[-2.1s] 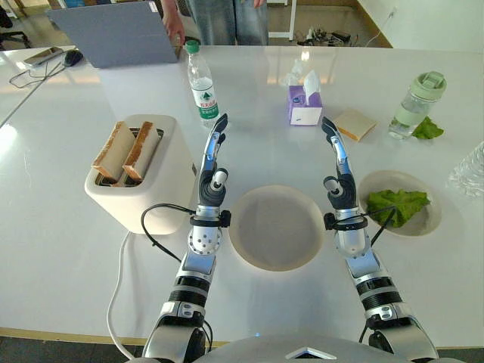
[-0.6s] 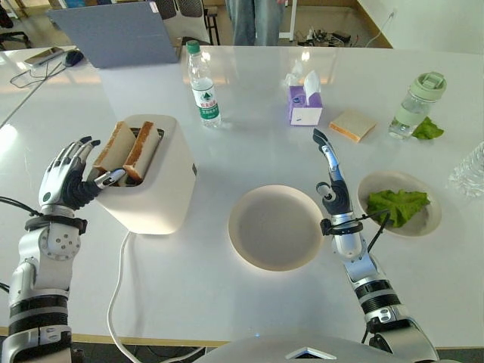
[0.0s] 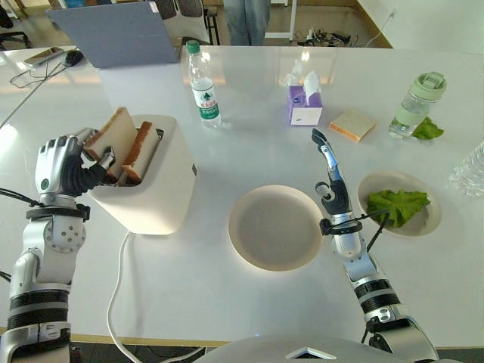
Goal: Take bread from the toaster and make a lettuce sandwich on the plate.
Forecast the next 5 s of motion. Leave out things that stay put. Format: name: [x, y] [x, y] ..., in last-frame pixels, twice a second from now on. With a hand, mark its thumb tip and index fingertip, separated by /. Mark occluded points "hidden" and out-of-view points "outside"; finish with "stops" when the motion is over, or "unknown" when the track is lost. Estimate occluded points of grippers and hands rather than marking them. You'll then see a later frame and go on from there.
white bread slice: [113, 142] [113, 74] [274, 221] [272, 227] [270, 234] [268, 240] stops
green lettuce leaf: [397, 206] [397, 206] [397, 206] [387, 192] [376, 178] [366, 164] [273, 228] [270, 236] stops
round beige plate: [276, 228] [276, 228] [276, 228] [272, 230] [269, 232] stops
left robot hand: [110, 150]/[95, 132] [94, 98]/[60, 78] [261, 212]/[259, 194] [254, 219]/[257, 194] [247, 226]/[255, 194] [240, 234]/[253, 194] [234, 222]/[250, 172] [214, 209]/[225, 151] [187, 200]/[190, 134] [154, 184]/[126, 130] [148, 169]/[114, 140]
right robot hand: [319, 187]/[313, 135] [321, 186]/[316, 133] [398, 180]/[418, 129] [392, 179]/[408, 138] [386, 178]/[398, 148] [380, 178]/[387, 158] [291, 235]/[287, 215] [287, 250]/[280, 221] [291, 254]/[283, 204] [299, 242]/[297, 189] [301, 243]/[299, 190]

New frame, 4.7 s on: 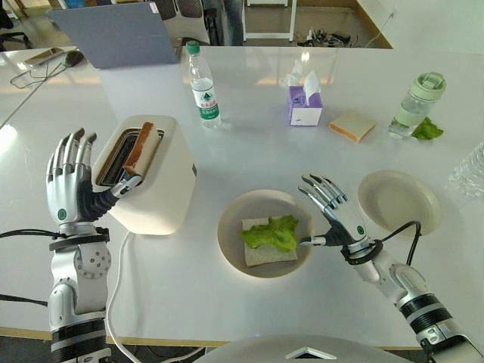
white bread slice: [268, 240] [271, 240] [271, 240] [271, 240] [271, 240] [269, 240] [268, 240] [269, 240] [270, 235] [272, 215] [274, 195]
white bread slice: [143, 154] [148, 147] [141, 138] [214, 161] [278, 213] [271, 224] [266, 234] [265, 236] [269, 226] [271, 206] [273, 186]
green lettuce leaf: [271, 234] [273, 234] [273, 234] [273, 234] [273, 234] [273, 228] [272, 223] [273, 220] [275, 213] [278, 196] [281, 179]
round beige plate: [265, 234] [268, 234] [268, 234] [268, 234] [268, 234] [268, 234] [268, 234] [268, 234] [268, 230] [271, 210] [273, 190]
left robot hand: [140, 178]/[95, 135] [154, 163]/[126, 144] [138, 140]/[119, 128] [194, 142]/[171, 135] [261, 193]/[249, 190] [260, 204]/[248, 199] [253, 210]/[242, 199] [232, 201]/[220, 174] [233, 210]/[228, 182] [250, 219]/[246, 187] [267, 228]/[265, 191]
right robot hand: [300, 242]/[299, 188] [301, 244]/[299, 191] [301, 248]/[301, 194] [316, 247]/[316, 175] [310, 293]/[278, 217] [302, 297]/[272, 235] [295, 299]/[267, 249] [292, 287]/[268, 244] [285, 247]/[278, 221] [285, 233]/[283, 208] [285, 218]/[288, 194]

